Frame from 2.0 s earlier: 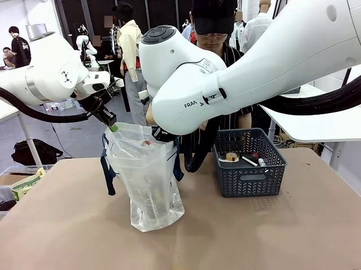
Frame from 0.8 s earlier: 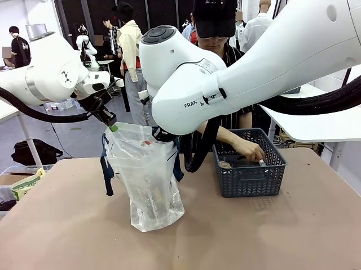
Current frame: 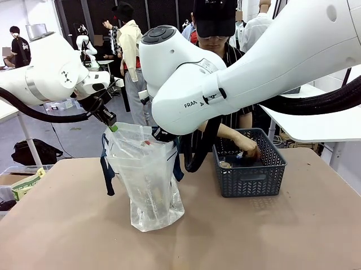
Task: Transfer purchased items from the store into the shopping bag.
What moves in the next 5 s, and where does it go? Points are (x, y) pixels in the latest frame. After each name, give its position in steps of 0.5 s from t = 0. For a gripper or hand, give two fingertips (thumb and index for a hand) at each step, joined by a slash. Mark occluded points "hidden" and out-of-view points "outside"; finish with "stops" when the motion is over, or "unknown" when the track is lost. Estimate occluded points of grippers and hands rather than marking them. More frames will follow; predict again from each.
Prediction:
dark gray plastic basket: (249, 163) (249, 163) (249, 163) (249, 163) (249, 163) (249, 163) (249, 163) (249, 163) (249, 163) (249, 163) (244, 155)
yellowish tape roll: (226, 166) (226, 166) (226, 166) (227, 164) (228, 161) (230, 159) hidden (158, 195) (157, 201) stops
thin white pen: (245, 154) hidden (140, 127) hidden hidden hidden hidden hidden hidden hidden hidden
small white tube: (243, 154) hidden (136, 120) hidden hidden hidden hidden hidden hidden hidden hidden
small red and black item: (252, 156) (229, 126) (149, 122) hidden hidden hidden hidden hidden hidden hidden hidden
hand on the left: (253, 155)/(258, 156) (232, 125)/(227, 128) (144, 122)/(138, 121) (174, 134)/(172, 134) (204, 147)/(206, 147) (234, 159)/(240, 160) (151, 120)/(145, 120) (139, 120)/(117, 135) (195, 140)/(193, 147) (204, 135)/(206, 153) (210, 129)/(210, 144)
hand on the right: (241, 138)/(243, 144) (241, 138)/(243, 144) (241, 138)/(243, 144) (241, 138)/(243, 144) (241, 138)/(243, 144) (241, 138)/(243, 144) (241, 138)/(243, 144) (241, 138)/(243, 144) (240, 138)/(243, 144) (271, 132)/(278, 145) (261, 121)/(269, 134)

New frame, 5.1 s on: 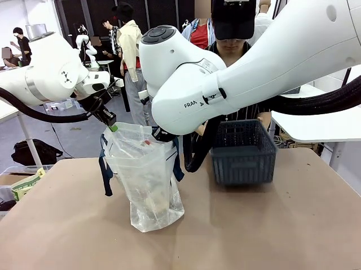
translucent shopping bag with navy handles: (144, 174) (142, 173) (140, 172) (141, 172) (141, 171) (138, 169) (134, 167) (132, 166) (129, 167) (126, 169) (123, 171)
dark gray plastic basket: (243, 153) (227, 141) (222, 132) (246, 117) (269, 104) (294, 102) (314, 105) (318, 106) stops
yellowish tape roll: (157, 201) (159, 207) (162, 206) (163, 205) (164, 203) (161, 199) (158, 196) (155, 195) (153, 195) (151, 195) (149, 195)
left gripper: (116, 130)/(113, 132) (126, 129)/(124, 130) (134, 125)/(132, 127) (136, 124)/(134, 126) (137, 123)/(135, 125) (137, 124)/(134, 126) (136, 126)/(133, 128) (135, 127)/(133, 129) (134, 129)/(132, 130) (132, 130)/(129, 132) (127, 131)/(125, 133)
right gripper: (167, 145)/(169, 143) (151, 141)/(153, 140) (139, 136)/(141, 134) (135, 135)/(137, 134) (130, 135)/(132, 134) (125, 135)/(127, 135) (120, 137)/(123, 136) (117, 138)/(119, 137) (115, 138)/(117, 138) (113, 139)/(116, 138) (111, 139)/(114, 139)
hand on the left: (212, 128)/(211, 142) (199, 120)/(197, 133) (192, 123)/(194, 131) (213, 109)/(224, 117) (240, 97)/(254, 105) (273, 96)/(285, 102) (299, 97)/(312, 106) (307, 100)/(320, 108) (305, 104)/(317, 112) stops
hand on the right: (259, 119)/(267, 132) (240, 111)/(248, 121) (222, 103)/(231, 107) outside outside outside outside (293, 89)/(298, 95) (291, 92)/(296, 99) stops

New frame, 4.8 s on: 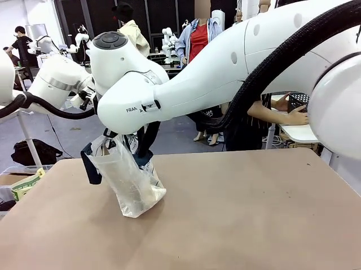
translucent shopping bag with navy handles: (124, 170) (122, 172) (122, 173) (123, 173) (122, 174) (121, 174) (121, 174) (119, 173) (118, 172) (117, 170) (115, 168)
right gripper: (112, 139)/(114, 138) (111, 140)/(113, 139) (109, 141)/(114, 140) (108, 143)/(118, 139) (111, 145)/(124, 140) (112, 146)/(124, 140) (112, 146)/(125, 140) (109, 138)/(122, 133) (135, 124)/(148, 121) (168, 110)/(180, 108) (248, 125)/(261, 124)

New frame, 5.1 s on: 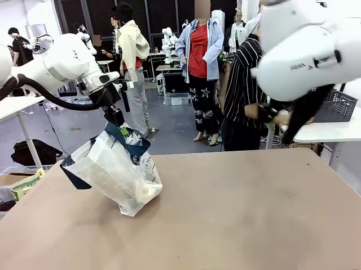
translucent shopping bag with navy handles: (115, 168) (109, 164) (85, 163) (60, 172) (34, 180) (26, 184) (33, 182) (30, 183) stops
yellowish tape roll: (143, 191) (138, 187) (113, 187) (84, 196) (56, 205) (46, 210) (49, 213) stops
left gripper: (126, 134)/(123, 135) (120, 130)/(117, 132) (97, 127)/(94, 128) (67, 134)/(63, 134) (37, 140)/(33, 140) (27, 140)/(19, 139) (44, 125)/(29, 123) (70, 107)/(52, 109) (98, 116)/(81, 119) (126, 125)/(111, 128) (142, 130)/(129, 134)
right gripper: (267, 130)/(279, 129) (284, 145)/(297, 143) (289, 149)/(303, 147) stops

